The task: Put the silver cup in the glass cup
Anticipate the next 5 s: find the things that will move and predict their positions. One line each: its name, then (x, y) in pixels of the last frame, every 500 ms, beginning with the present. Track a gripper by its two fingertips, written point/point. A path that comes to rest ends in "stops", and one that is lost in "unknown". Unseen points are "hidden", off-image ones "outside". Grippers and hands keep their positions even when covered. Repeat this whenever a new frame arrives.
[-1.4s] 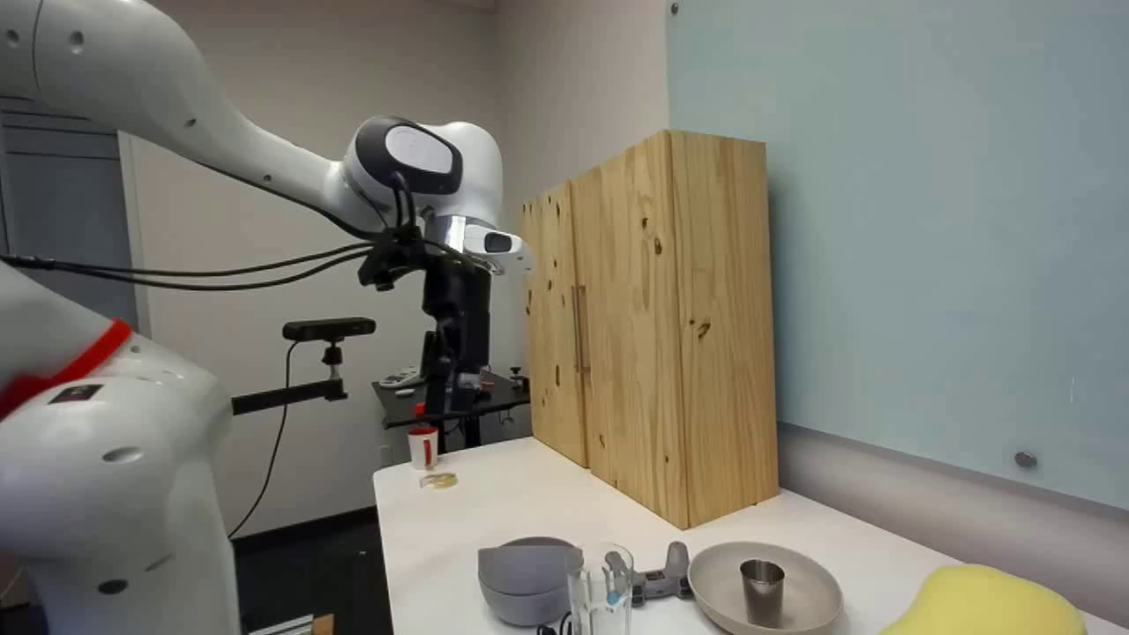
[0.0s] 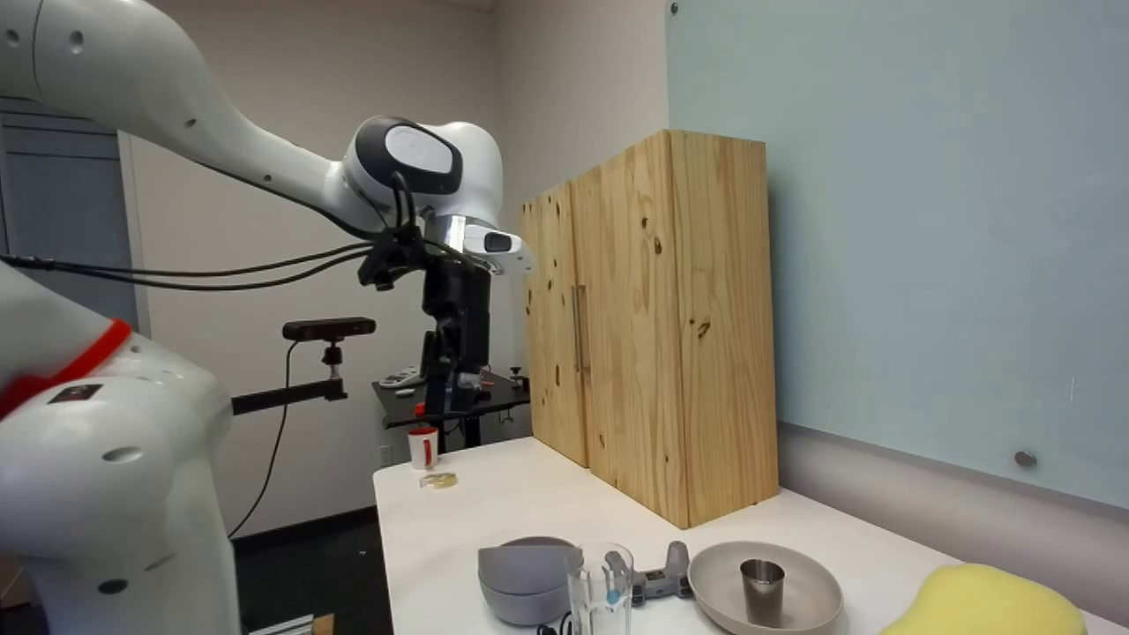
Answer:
gripper: (465, 408)/(438, 412) (465, 408)/(438, 412) (465, 408)/(438, 412) (471, 406)/(443, 410) (545, 396)/(511, 403) (652, 389)/(606, 395) (750, 402)/(693, 399) (778, 408)/(720, 392) (798, 451)/(739, 428) (814, 499)/(752, 474) (829, 526)/(764, 502)

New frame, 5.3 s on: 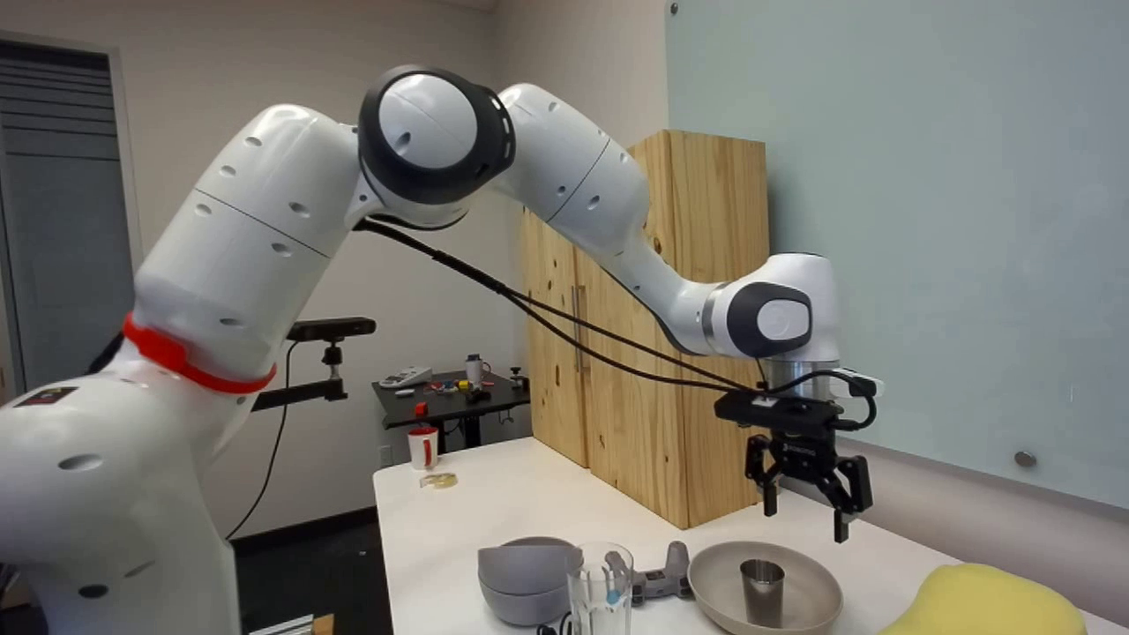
gripper: (840, 538)/(774, 515) (840, 559)/(774, 534) (827, 571)/(764, 543) (811, 581)/(751, 550) (809, 592)/(750, 559) (799, 592)/(767, 574) (808, 591)/(762, 567) (816, 591)/(755, 560) (815, 607)/(753, 574) (817, 615)/(755, 582) (816, 616)/(764, 589)

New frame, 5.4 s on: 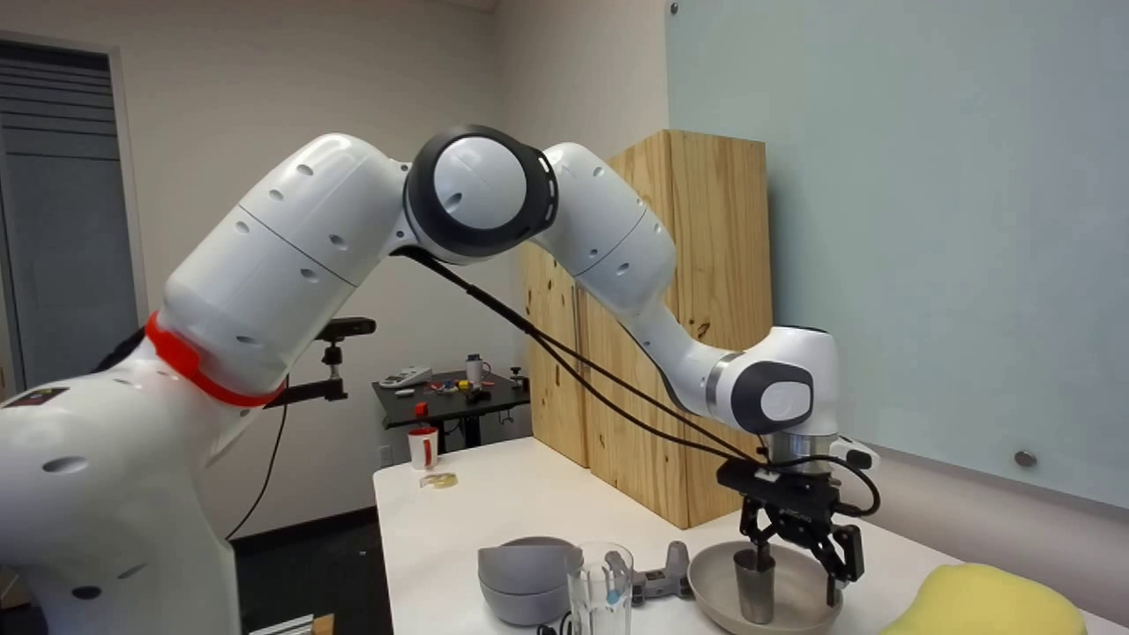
silver metal cup: (755, 586) (757, 587) (757, 587) (757, 587) (757, 587) (757, 587) (757, 587) (757, 587) (758, 588) (766, 593) (756, 551)
gripper: (831, 602)/(766, 572) (812, 546)/(753, 525) (824, 556)/(762, 531) (822, 584)/(760, 555) (817, 595)/(755, 565) (817, 602)/(754, 572) (825, 597)/(761, 568) (826, 603)/(763, 575) (812, 612)/(763, 588) (791, 615)/(779, 609) (797, 602)/(794, 601)

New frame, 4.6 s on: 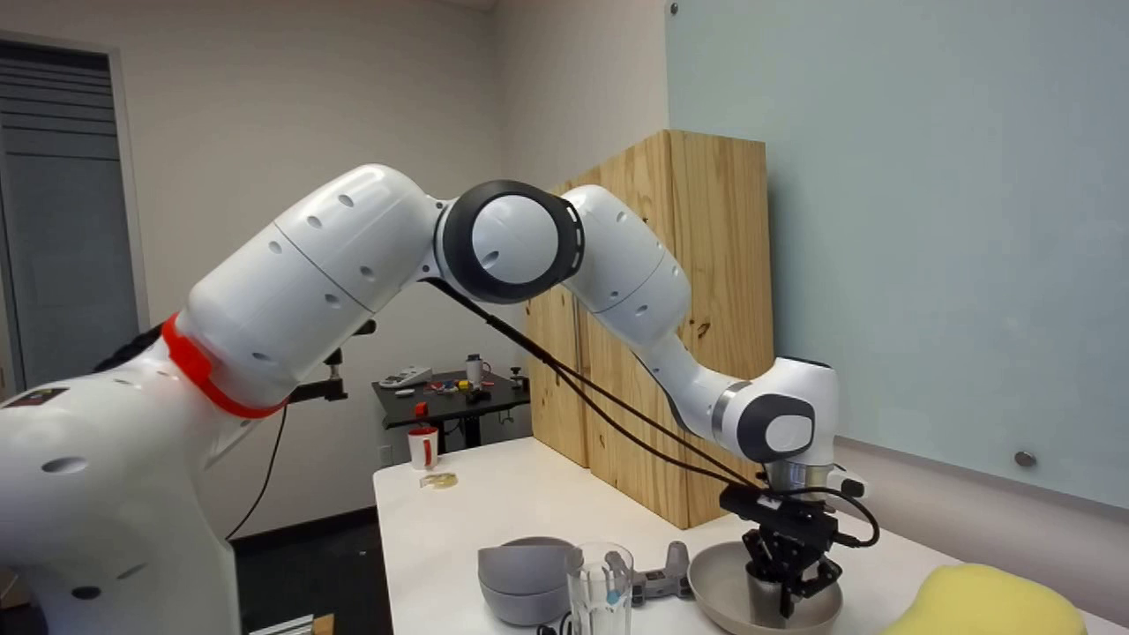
silver metal cup: (767, 594) (753, 540) (739, 485) (721, 432) (665, 411) (618, 430) (577, 446) (570, 465) (568, 485) (581, 503) (594, 520)
gripper: (787, 614)/(783, 612) (801, 590)/(799, 589) (791, 497)/(788, 496) (746, 440)/(744, 440) (686, 417)/(684, 417) (635, 439)/(633, 438) (594, 455)/(592, 455) (587, 473)/(585, 473) (586, 495)/(584, 494) (606, 510)/(605, 509) (618, 532)/(616, 531)

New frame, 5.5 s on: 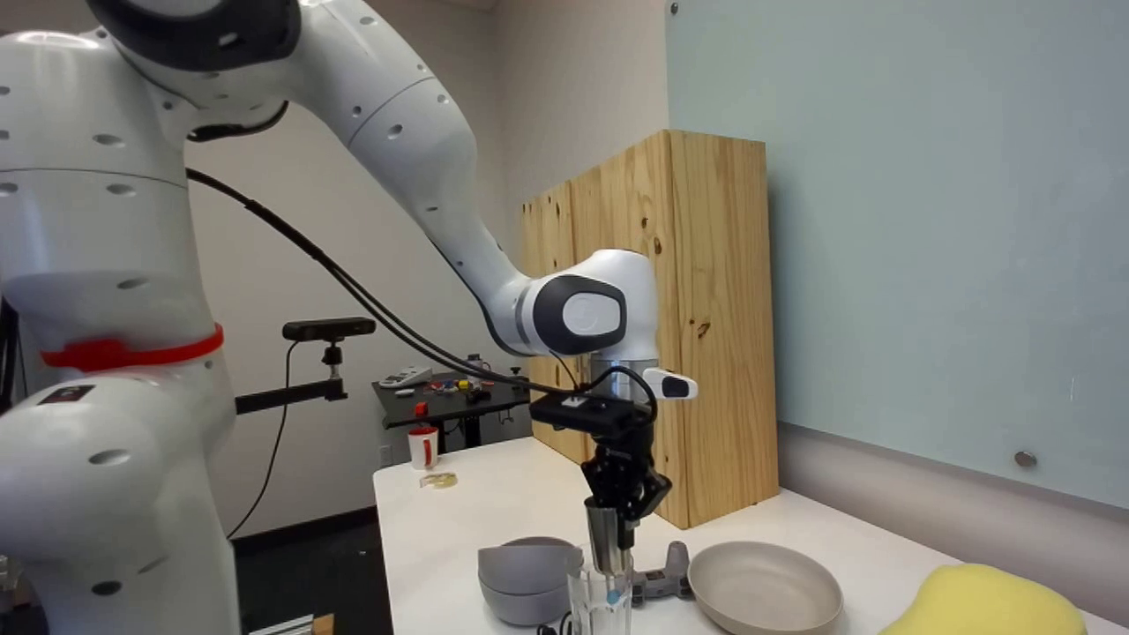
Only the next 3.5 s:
silver metal cup: (607, 536) (604, 536) (602, 536) (601, 546) (600, 619) stops
gripper: (628, 545)/(626, 544) (622, 543)/(620, 543) (620, 542)/(618, 541) (620, 549)/(618, 548) (627, 554)/(610, 548) (647, 541)/(602, 525) (670, 497)/(619, 486) (647, 445)/(598, 439)

